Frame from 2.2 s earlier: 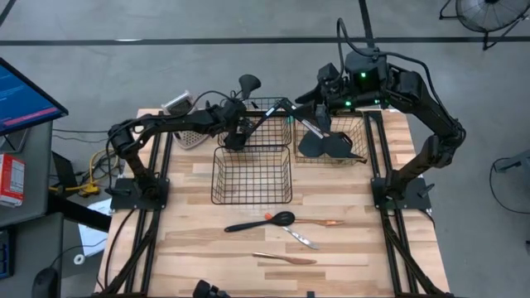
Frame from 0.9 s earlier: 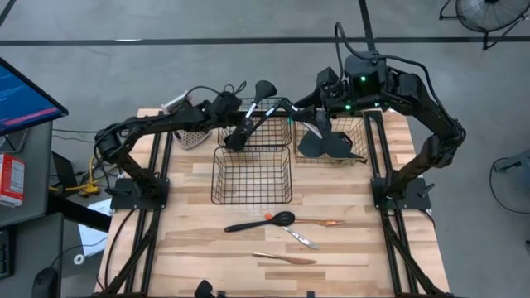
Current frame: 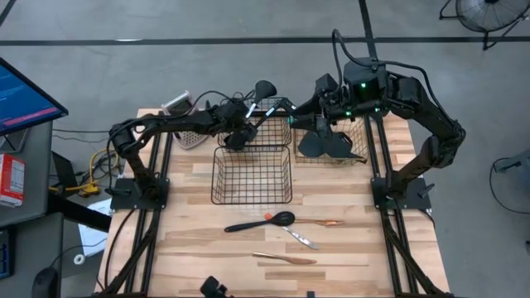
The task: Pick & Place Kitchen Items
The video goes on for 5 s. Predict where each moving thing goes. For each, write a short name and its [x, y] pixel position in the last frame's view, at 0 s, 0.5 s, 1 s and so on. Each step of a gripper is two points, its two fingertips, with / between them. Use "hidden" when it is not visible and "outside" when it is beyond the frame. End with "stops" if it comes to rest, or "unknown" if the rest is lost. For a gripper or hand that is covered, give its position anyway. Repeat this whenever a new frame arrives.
black ladle with steel neck: [252, 111] [252, 110] [253, 108] [261, 112] stops
robot's left gripper: [243, 117]/[252, 123] [245, 121]/[245, 121] [246, 114]/[246, 114] [246, 110]/[246, 111] [248, 114]/[253, 118] [205, 112]/[205, 119] [182, 118]/[177, 128] [181, 121]/[175, 132] [200, 143]/[199, 152] [217, 199]/[215, 209] [221, 223]/[221, 235]
robot's right gripper: [291, 125]/[293, 112] [291, 125]/[293, 112] [291, 125]/[293, 112] [293, 126]/[296, 114] [306, 147]/[310, 134] [322, 206]/[323, 191] [295, 235]/[295, 220] [289, 232]/[294, 217] [287, 227]/[289, 208] [306, 197]/[309, 179] [326, 190]/[327, 170]

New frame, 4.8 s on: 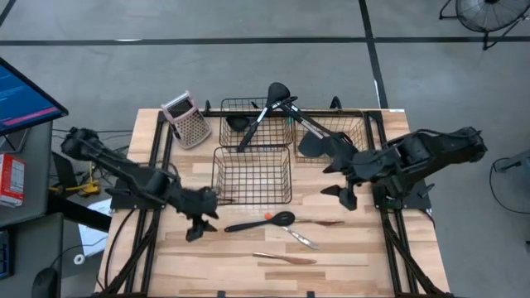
black slotted spoon: [265, 223] [265, 223] [265, 223] [265, 223] [265, 224] [265, 229] [265, 234] [265, 235] [263, 204] [246, 122] [248, 118]
copper table knife: [315, 222] [315, 222] [315, 222] [315, 222] [314, 222] [311, 220] [308, 219] [306, 217] [309, 213] stops
black wire basket: [252, 175] [256, 175] [264, 175] stops
robot's left gripper: [219, 219]/[217, 230] [230, 221]/[231, 235] [231, 225]/[233, 240] [228, 222]/[231, 237] [230, 221]/[234, 235] [232, 226]/[234, 234] [233, 233]/[233, 236] [231, 242]/[231, 245] [230, 223]/[230, 225] [228, 155]/[229, 156] [231, 141]/[233, 142]
robot's right gripper: [321, 192]/[323, 172] [328, 190]/[329, 170] [333, 193]/[332, 172] [332, 192]/[333, 171] [331, 191]/[332, 170] [330, 187]/[332, 167] [331, 187]/[333, 167] [331, 187]/[333, 167] [330, 185]/[333, 165] stops

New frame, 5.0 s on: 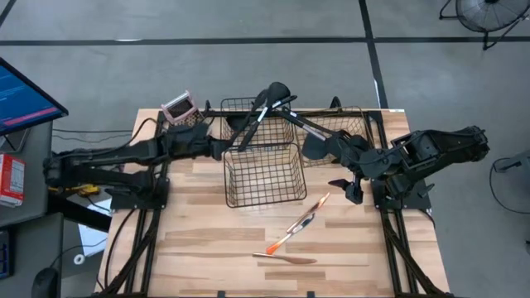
black slotted spoon: [248, 118] [243, 126] [239, 124] [238, 124] [238, 125] [237, 126] stops
robot's left gripper: [231, 141]/[233, 142] [227, 144]/[229, 144] [224, 141]/[226, 140] [224, 141]/[225, 140] [225, 142]/[226, 141] [224, 140]/[227, 138] [223, 137]/[228, 135] [226, 139]/[230, 137] [224, 141]/[226, 140] [228, 168]/[226, 169] [223, 193]/[216, 196]

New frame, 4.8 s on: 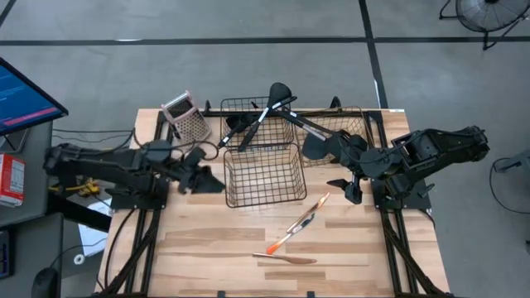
robot's left gripper: [226, 188]/[222, 191] [227, 205]/[221, 209] [229, 231]/[227, 233] [234, 250]/[234, 250] [246, 230]/[246, 230] [245, 216]/[245, 216] [246, 209]/[246, 209] [241, 228]/[241, 228] [238, 207]/[238, 207] [236, 208]/[236, 208] [215, 244]/[215, 244]
robot's right gripper: [328, 182]/[331, 162] [329, 182]/[332, 162] [331, 184]/[333, 164] [332, 189]/[336, 171] [328, 204]/[331, 184] [327, 226]/[328, 205] [324, 235]/[325, 214] [328, 242]/[327, 221] [325, 243]/[325, 222] [321, 245]/[320, 224] [329, 242]/[324, 222]

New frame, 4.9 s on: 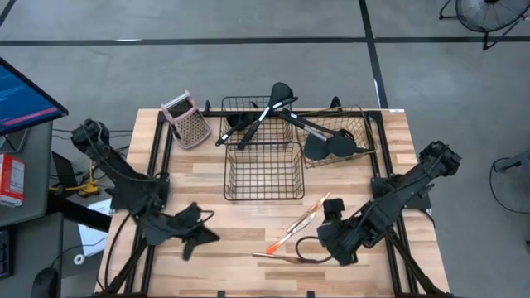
robot's left gripper: [220, 238]/[220, 238] [208, 243]/[208, 243] [208, 242]/[208, 242] [208, 242]/[208, 242] [208, 242]/[208, 242] [208, 242]/[208, 242] [208, 241]/[208, 241] [209, 240]/[209, 240] [231, 258]/[230, 259] [253, 257]/[253, 261] [261, 249]/[259, 263]
robot's right gripper: [327, 244]/[322, 223] [309, 246]/[300, 228] [285, 254]/[277, 238] [279, 251]/[274, 239] [282, 245]/[280, 241] [283, 243]/[282, 241] [286, 243]/[286, 243] [291, 245]/[290, 242] [310, 238]/[308, 227] [315, 240]/[313, 230] [317, 243]/[315, 233]

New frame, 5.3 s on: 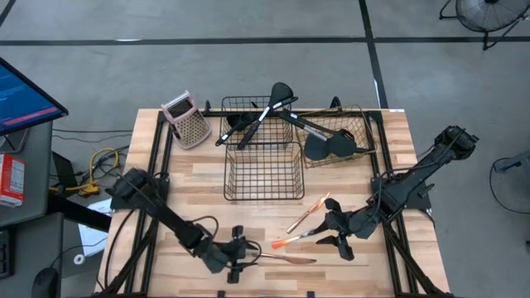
copper table knife: [286, 258] [286, 258] [286, 256] [284, 254] [282, 252] [280, 250] stops
robot's left gripper: [258, 252]/[258, 265] [260, 254]/[260, 265] [259, 256]/[259, 258] [255, 257]/[255, 257] [252, 253]/[252, 253] [253, 249]/[253, 249] stops
robot's right gripper: [317, 243]/[315, 233] [317, 243]/[315, 233] [317, 242]/[315, 234] [316, 242]/[314, 234] [315, 243]/[313, 235] [303, 252]/[301, 244] [290, 250]/[286, 237] [272, 254]/[268, 241] [264, 248]/[262, 236] [264, 246]/[263, 238] [266, 242]/[266, 241]

